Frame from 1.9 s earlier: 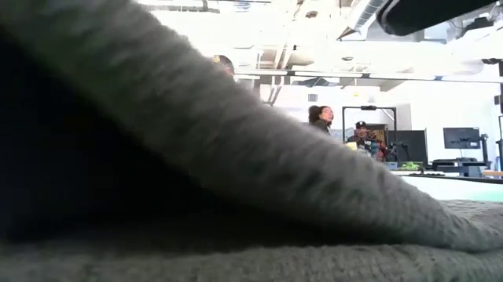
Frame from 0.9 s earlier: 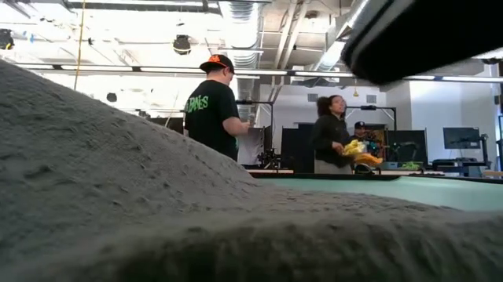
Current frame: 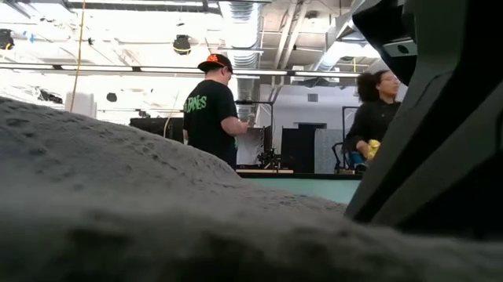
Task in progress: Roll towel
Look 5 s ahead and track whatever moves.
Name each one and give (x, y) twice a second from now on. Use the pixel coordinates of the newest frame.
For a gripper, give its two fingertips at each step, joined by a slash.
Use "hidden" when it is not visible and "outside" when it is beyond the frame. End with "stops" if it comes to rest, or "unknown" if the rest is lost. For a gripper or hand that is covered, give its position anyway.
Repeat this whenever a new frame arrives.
grey woven towel: (181, 215) (179, 214) (177, 213) (175, 213) (175, 214) (182, 215) (189, 219) (197, 222) (198, 220) stops
robot's left gripper: outside outside outside outside (16, 177)/outside (34, 173)/(33, 173) outside outside outside outside outside
robot's right gripper: (369, 249)/(349, 226) (360, 249)/(343, 227) (364, 258)/(345, 234) (345, 263)/(329, 242) (336, 263)/(322, 242) (313, 257)/(304, 239) (308, 262)/(299, 245) (309, 263)/(300, 246) (309, 265)/(301, 247) (319, 270)/(308, 251) (317, 269)/(306, 251)

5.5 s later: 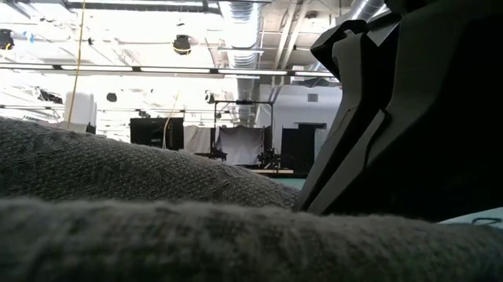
grey woven towel: (200, 218) (204, 219) (211, 216) (201, 209) (191, 207) (186, 216) (163, 208) (148, 201) (145, 201) stops
robot's right gripper: (318, 271)/(307, 252) outside/(356, 272) (395, 268)/(385, 253) (264, 40)/(264, 38) (111, 86)/(114, 85) (108, 153)/(108, 152) (157, 161)/(158, 160) (200, 54)/(199, 54) (263, 39)/(242, 43) (315, 73)/(254, 55) (292, 181)/(249, 132)

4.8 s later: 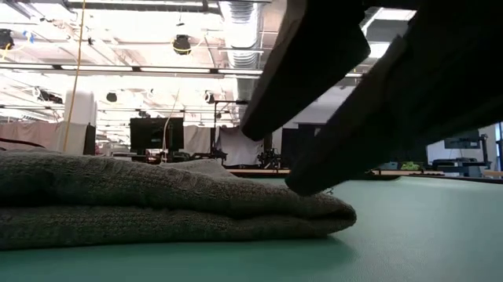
grey woven towel: (144, 201) (144, 201) (144, 201) (143, 199) (139, 194) (134, 189) (136, 149) (170, 106) (198, 88) (209, 86) (228, 92)
robot's left gripper: outside outside outside outside (38, 195)/outside (23, 245)/(19, 249) (41, 188)/(41, 188) outside outside outside (218, 50)/(218, 50)
robot's right gripper: (293, 182)/(246, 131) (272, 181)/(244, 140) (244, 164)/(226, 128) (289, 239)/(253, 176) (255, 247)/(247, 202) (248, 228)/(248, 209) (256, 172)/(255, 170) outside outside (268, 3)/(268, 3) (279, 39)/(279, 38)

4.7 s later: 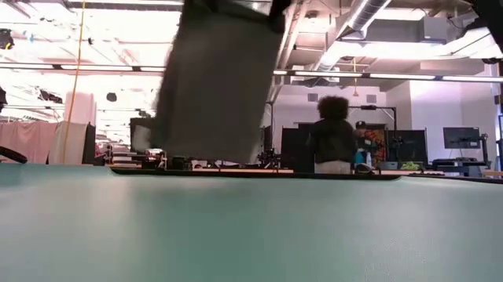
grey woven towel: (214, 85) (238, 98) (257, 118) (255, 166) (252, 214) (251, 223) stops
robot's left gripper: (214, 14)/(214, 14) (221, 47)/(221, 47) (192, 76)/(192, 76) (144, 11)/(130, 1) (171, 55)/(104, 5) (212, 70)/(204, 39) outside outside (10, 31)/outside (13, 74)/outside (7, 156)/outside
robot's right gripper: (273, 24)/(273, 24) (290, 47)/(290, 47) (338, 12)/(337, 12) outside (366, 27)/(364, 38) (374, 89)/(388, 88) (396, 37)/(394, 44) outside/(457, 18) outside/(501, 108) outside outside/(399, 190)

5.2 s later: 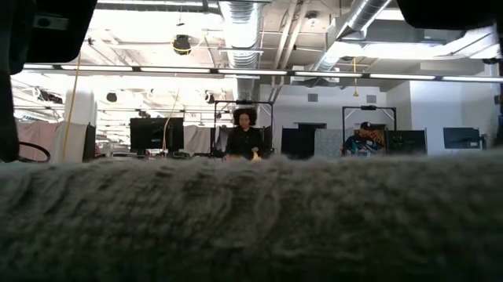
grey woven towel: (251, 219) (251, 224) (251, 227) (251, 227) (251, 200) (255, 98) (295, 129) (297, 166) (300, 185) (298, 183) (287, 188)
robot's left gripper: (6, 145)/outside outside outside outside outside (13, 55)/(12, 54) (102, 88)/(102, 88) (108, 162)/(108, 161) (114, 199)/(114, 199) (115, 195)/(115, 195) (112, 192)/(112, 192)
robot's right gripper: outside/(451, 225) outside outside outside outside outside outside outside outside (470, 48)/(454, 58) (369, 80)/(369, 81)

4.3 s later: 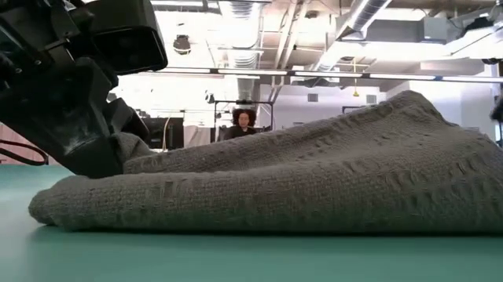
grey woven towel: (303, 180) (291, 186) (280, 192) (268, 192) (256, 188) (244, 184) (263, 197) (273, 205) (268, 205) (267, 204) (255, 206)
robot's left gripper: (113, 197)/(113, 197) (111, 192)/(111, 192) (111, 190)/(111, 190) (119, 127)/(101, 115) (52, 99)/outside outside (188, 165)/(188, 165) (174, 237)/(174, 237) (139, 262)/(139, 262) (127, 273)/(127, 273) (124, 276)/(124, 276)
robot's right gripper: outside (371, 79)/(372, 80) (385, 134)/(384, 134) (423, 203)/(421, 202) (422, 214)/(421, 213) (419, 216)/(418, 214) (424, 219)/(422, 218) outside outside/(490, 156) outside/(445, 167) (497, 236)/(456, 204)

